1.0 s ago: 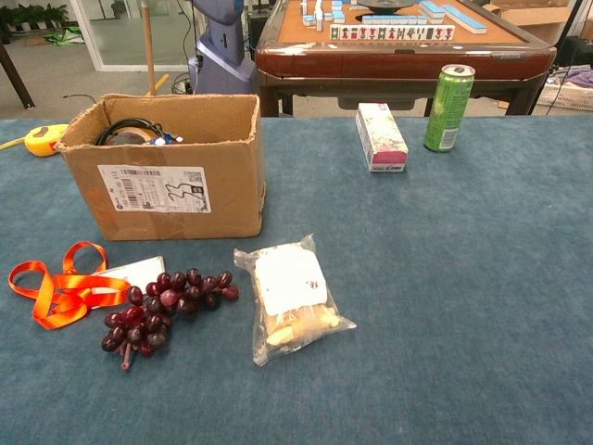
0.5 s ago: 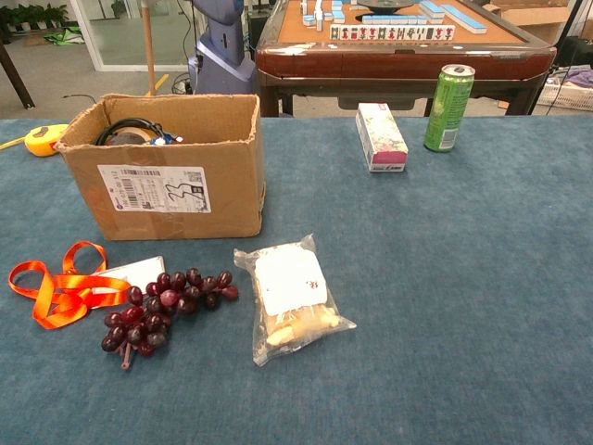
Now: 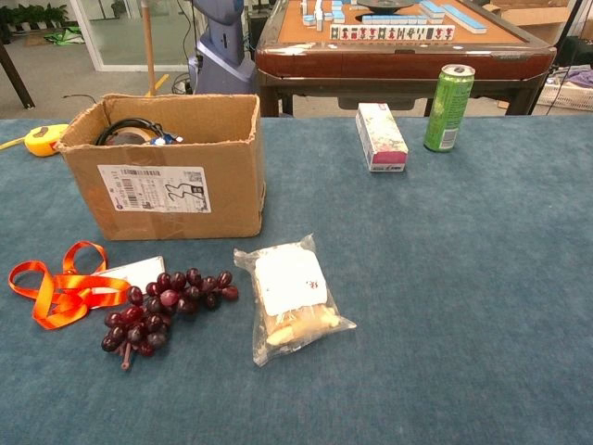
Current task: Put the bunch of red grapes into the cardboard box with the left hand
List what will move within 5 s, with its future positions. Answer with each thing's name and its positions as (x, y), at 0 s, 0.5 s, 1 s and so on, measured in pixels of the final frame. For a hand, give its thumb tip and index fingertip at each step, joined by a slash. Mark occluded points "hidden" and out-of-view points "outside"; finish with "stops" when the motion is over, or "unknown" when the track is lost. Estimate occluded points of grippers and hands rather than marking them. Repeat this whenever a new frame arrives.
bunch of red grapes: (165, 311) (165, 311) (165, 311) (165, 311) (165, 311) (165, 311) (164, 313) (154, 309) (125, 298) (98, 259) (95, 176)
left robot hand: outside (0, 345)/(14, 243) (43, 348)/(114, 243) (104, 340)/(164, 245) (135, 361)/(193, 272) (148, 362)/(206, 261) (149, 357)/(185, 278) (153, 345)/(178, 280) (145, 316)/(164, 270) (115, 281)/(138, 229) (112, 203)/(137, 145)

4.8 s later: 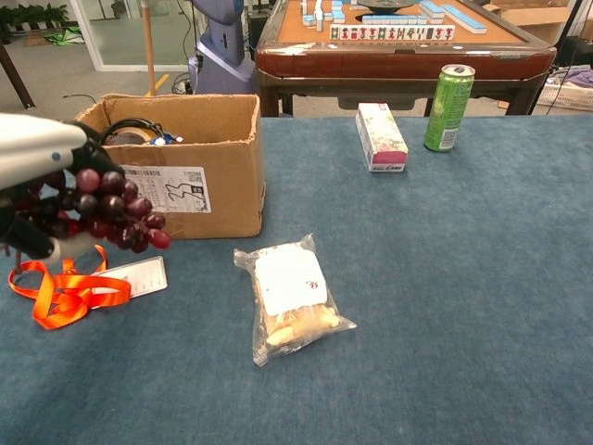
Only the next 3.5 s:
bunch of red grapes: (85, 210) (110, 125) (145, 97) (165, 89) (161, 105) (153, 127) stops
left robot hand: (96, 237)/(124, 178) (135, 152)/(157, 95) (167, 120)/(189, 69) (181, 108)/(204, 62) (173, 108)/(205, 51) (150, 112)/(197, 34) (55, 117)/(111, 37) outside

